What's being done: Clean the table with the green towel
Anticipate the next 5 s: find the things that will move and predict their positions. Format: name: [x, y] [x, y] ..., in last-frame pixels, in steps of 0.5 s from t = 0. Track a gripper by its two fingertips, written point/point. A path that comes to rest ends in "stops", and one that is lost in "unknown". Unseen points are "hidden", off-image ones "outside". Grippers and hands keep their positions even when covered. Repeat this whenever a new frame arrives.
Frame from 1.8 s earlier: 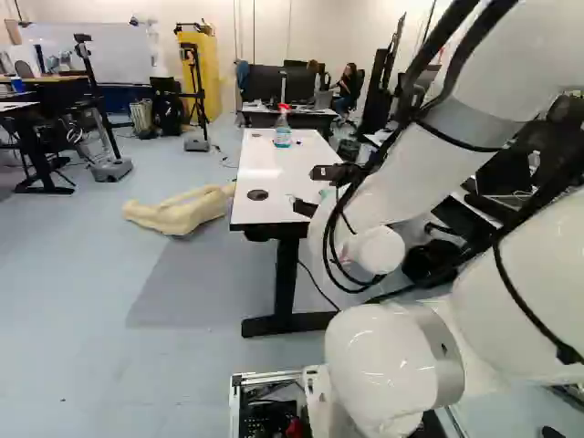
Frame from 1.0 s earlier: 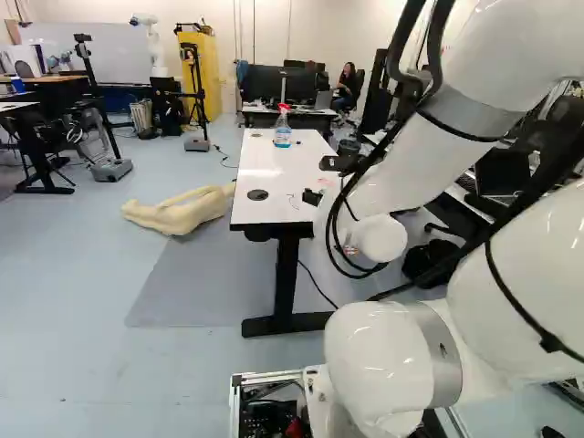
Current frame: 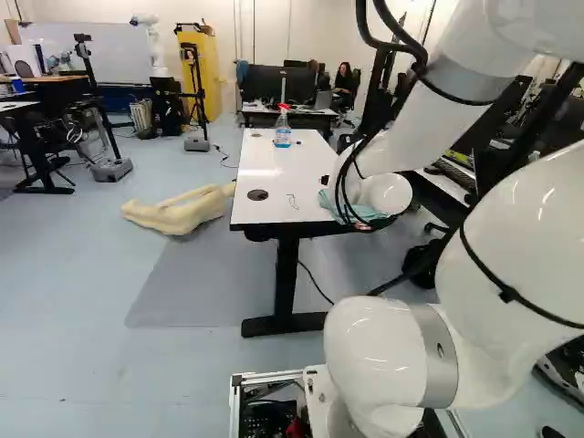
green towel: [353, 205] [353, 205] [353, 205] [353, 205] [353, 205] [353, 205] [353, 204] [353, 203] [351, 202] [343, 199] [334, 198]
robot's right gripper: [328, 180]/[366, 184] [331, 186]/[368, 191] [334, 194]/[370, 199] [337, 190]/[371, 194] [336, 192]/[370, 197] [336, 194]/[370, 198] [348, 197]/[355, 198] [352, 195]/[353, 195] [350, 186]/[351, 186] [339, 179]/[340, 179] [326, 179]/[327, 179]

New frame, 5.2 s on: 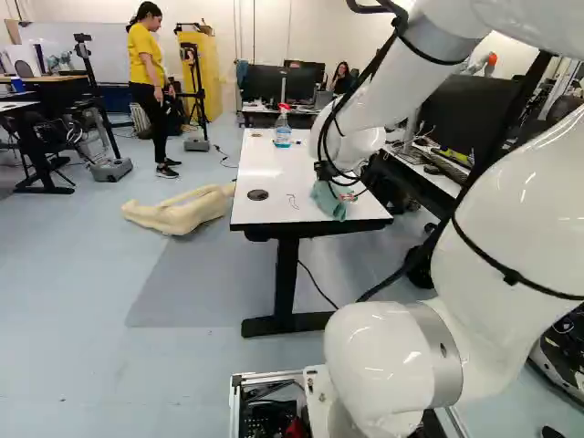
green towel: [330, 198] [318, 197] [304, 197] [294, 198] [295, 200] [296, 201] [297, 203] [299, 203] [301, 203] [308, 202] [313, 203]
robot's right gripper: [321, 179]/[322, 179] [307, 179]/[308, 179] [293, 179]/[294, 179] [283, 179]/[283, 179] [288, 179]/[289, 179] [288, 187]/[289, 187] [288, 196]/[289, 196] [289, 204]/[290, 204] [291, 204]/[292, 204] [300, 199]/[301, 199] [306, 203]/[307, 203]

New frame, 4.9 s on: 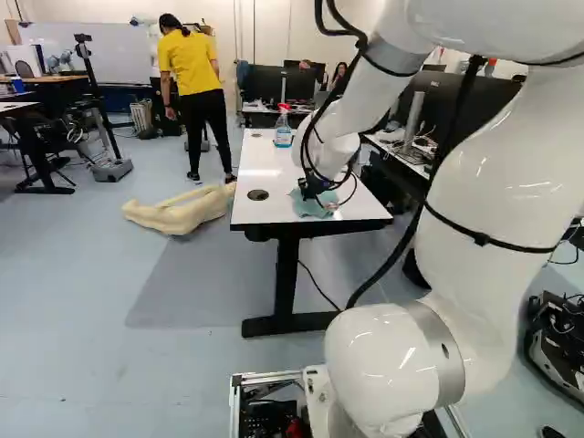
green towel: [314, 203] [310, 207] [306, 207] [301, 202] [296, 196] [301, 192] [314, 196] [318, 202] [315, 204] [312, 207] [309, 210]
robot's right gripper: [306, 202]/[307, 202] [303, 210]/[304, 209] [290, 208]/[291, 208] [284, 202]/[285, 201] [283, 194]/[284, 194] [293, 192]/[294, 192] [305, 195]/[306, 195] [307, 202]/[308, 202] [300, 207]/[301, 207] [300, 199]/[301, 199] [295, 201]/[296, 201]

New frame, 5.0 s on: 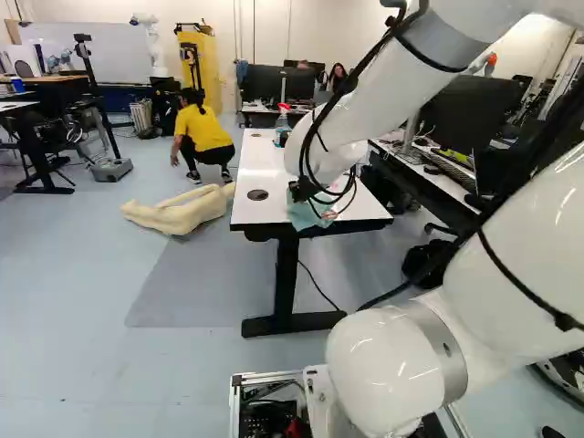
green towel: [309, 210] [307, 212] [304, 212] [304, 204] [305, 192] [312, 181] [320, 174] [329, 171] [335, 171] [336, 177] [335, 182]
robot's right gripper: [295, 201]/[296, 201] [289, 204]/[290, 204] [289, 202]/[290, 202] [294, 187]/[295, 187] [302, 171]/[303, 171] [311, 157]/[312, 157] [321, 154]/[322, 154] [331, 151]/[332, 151] [338, 150]/[339, 150] [337, 158]/[338, 158] [335, 167]/[336, 167]

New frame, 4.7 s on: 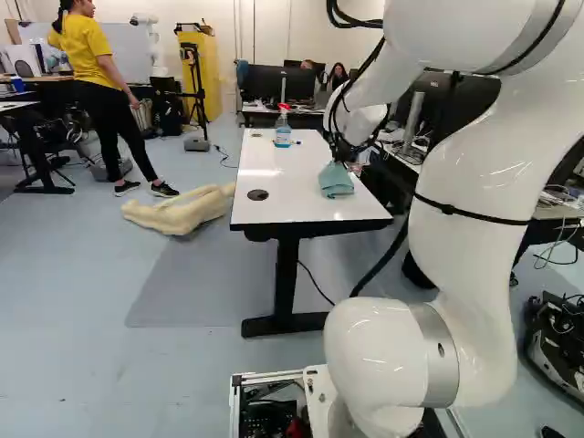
green towel: [336, 180] [335, 183] [335, 185] [335, 186] [335, 187] [339, 186] [340, 183] [334, 180] [324, 177] [318, 178] [322, 182]
robot's right gripper: [336, 162]/[337, 162] [335, 170]/[336, 170] [333, 178]/[334, 178] [333, 182]/[334, 182] [333, 186]/[334, 186] [337, 185]/[338, 185] [340, 181]/[341, 181] [331, 176]/[331, 177] [320, 173]/[320, 173] [311, 174]/[312, 174] [317, 179]/[317, 179]

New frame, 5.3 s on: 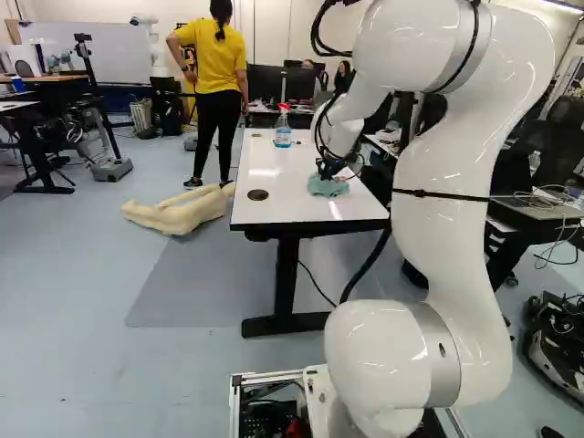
green towel: [328, 185] [339, 189] [349, 191] [349, 186] [339, 182] [329, 177] [322, 177] [322, 182] [328, 187] [333, 191] [334, 191]
robot's right gripper: [323, 181]/[324, 181] [335, 185]/[335, 185] [346, 186]/[347, 187] [344, 182]/[345, 182] [334, 177]/[335, 177] [324, 173]/[325, 173] [315, 173]/[315, 173] [317, 178]/[318, 178] [323, 183]/[324, 183] [330, 183]/[331, 183] [334, 180]/[335, 180]

